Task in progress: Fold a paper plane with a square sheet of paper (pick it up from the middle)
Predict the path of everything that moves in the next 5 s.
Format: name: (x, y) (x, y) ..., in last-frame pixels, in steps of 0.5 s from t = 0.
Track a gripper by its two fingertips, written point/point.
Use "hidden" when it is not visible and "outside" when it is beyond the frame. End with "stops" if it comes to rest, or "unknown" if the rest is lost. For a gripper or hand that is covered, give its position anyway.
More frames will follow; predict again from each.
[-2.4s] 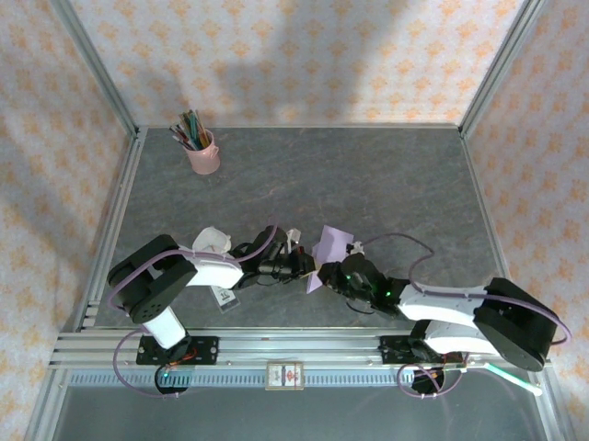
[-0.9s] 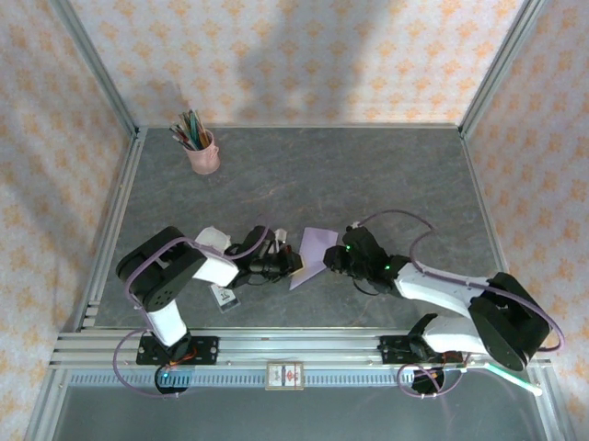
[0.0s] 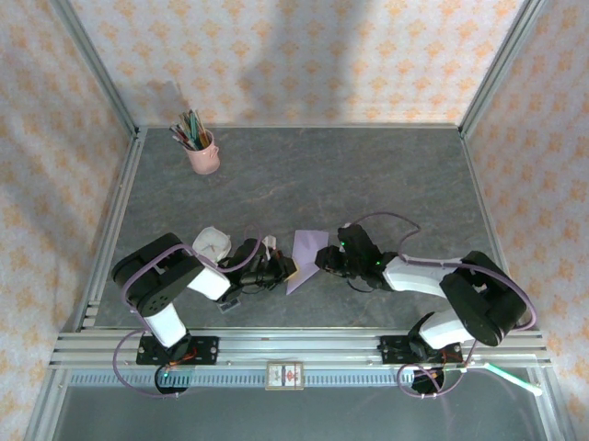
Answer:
purple paper sheet: (306, 256) (306, 256) (306, 257) (305, 258) (305, 259) (306, 259) (306, 260) (306, 263) (307, 268) (310, 272) (311, 273)
robot's left gripper: (298, 269)/(299, 268) (299, 269)/(302, 266) (303, 272)/(312, 273) (297, 267)/(310, 275) (294, 266)/(308, 276) (298, 267)/(306, 273) (301, 270)/(306, 273) (303, 276)/(304, 276) (302, 278)/(303, 278) (305, 281)/(305, 281) (305, 288)/(305, 288)
robot's right gripper: (318, 259)/(325, 262) (321, 260)/(321, 260) (321, 261)/(321, 261) (319, 262)/(319, 262) (318, 261)/(318, 261) (318, 260)/(318, 260) (317, 260)/(317, 260) (317, 260)/(319, 262) (323, 239)/(328, 242) stops

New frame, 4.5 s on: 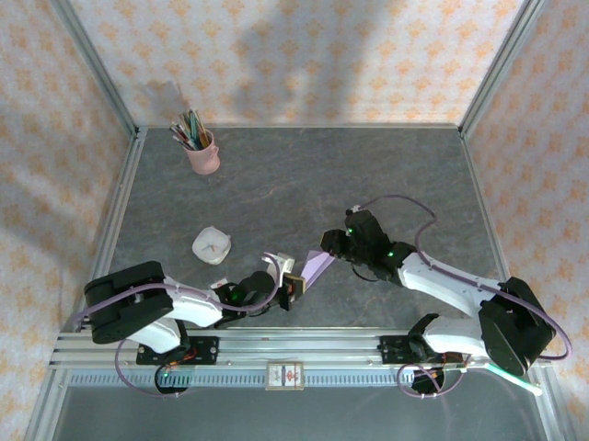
robot's right gripper: (324, 240)/(330, 242) (324, 240)/(330, 242) (324, 256)/(329, 257) (322, 266)/(325, 266) (315, 274)/(316, 274) (313, 270)/(313, 270) (313, 267)/(314, 267) stops

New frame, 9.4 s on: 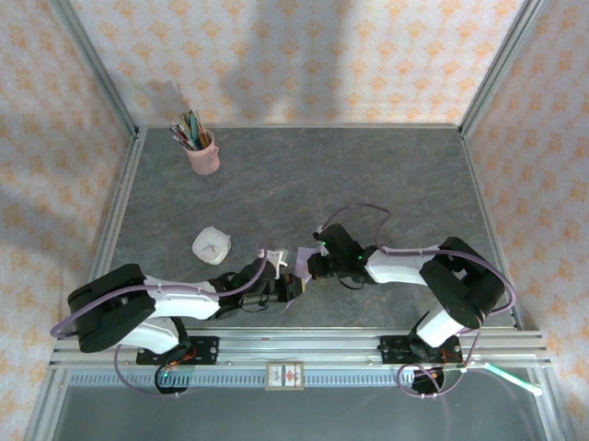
robot's left gripper: (304, 284)/(305, 284) (306, 284)/(307, 284) (303, 286)/(304, 286) (301, 286)/(302, 286) (299, 289)/(300, 289) (300, 286)/(302, 286) (303, 291)/(305, 291) (301, 293)/(302, 293) (299, 295)/(300, 295) (298, 296)/(299, 296) (296, 299)/(297, 299)

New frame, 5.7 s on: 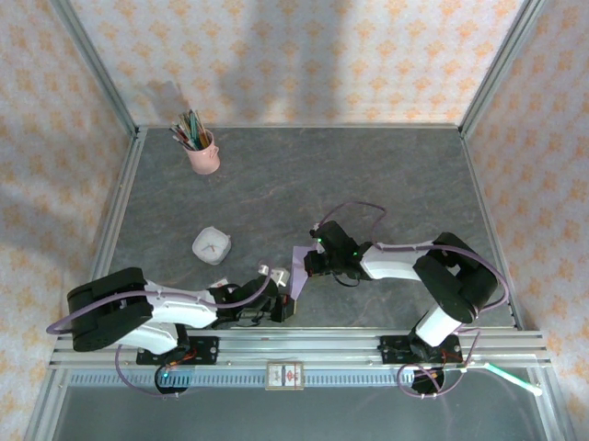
purple paper sheet: (300, 268) (300, 268) (300, 267) (299, 266) (298, 266) (298, 266) (299, 266) (296, 265) (293, 264) (290, 264) (289, 261)
robot's left gripper: (295, 307)/(295, 307) (289, 315)/(290, 316) (296, 295)/(297, 295) (296, 293)/(296, 293) (293, 294)/(293, 294) (288, 297)/(288, 297) stops
robot's right gripper: (308, 264)/(308, 264) (308, 264)/(308, 264) (308, 264)/(308, 264) (307, 263)/(307, 263) (307, 263)/(307, 263) (305, 262)/(309, 261) (301, 280)/(302, 280) (292, 286)/(292, 286) (289, 285)/(289, 285) (289, 284)/(289, 284) (289, 279)/(289, 279)

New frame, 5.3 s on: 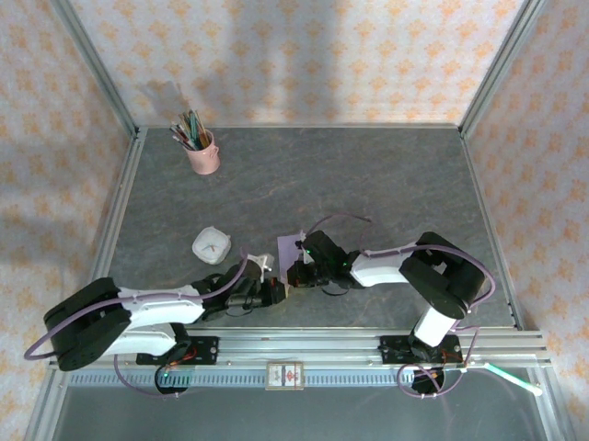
robot's left gripper: (287, 292)/(287, 292) (285, 287)/(286, 287) (285, 289)/(286, 288) (284, 290)/(284, 290) (284, 291)/(284, 291) (284, 291)/(284, 291) (284, 291)/(285, 291) (285, 290)/(285, 290) (290, 286)/(290, 286) (261, 240)/(273, 237) (235, 243)/(248, 236)
robot's right gripper: (289, 279)/(289, 279) (289, 279)/(289, 279) (289, 278)/(289, 278) (289, 277)/(289, 277) (287, 274)/(287, 274) (288, 263)/(288, 263) (289, 251)/(289, 251) (293, 230)/(293, 231) (312, 207)/(314, 207) (304, 232)/(318, 233) (279, 254)/(300, 252)

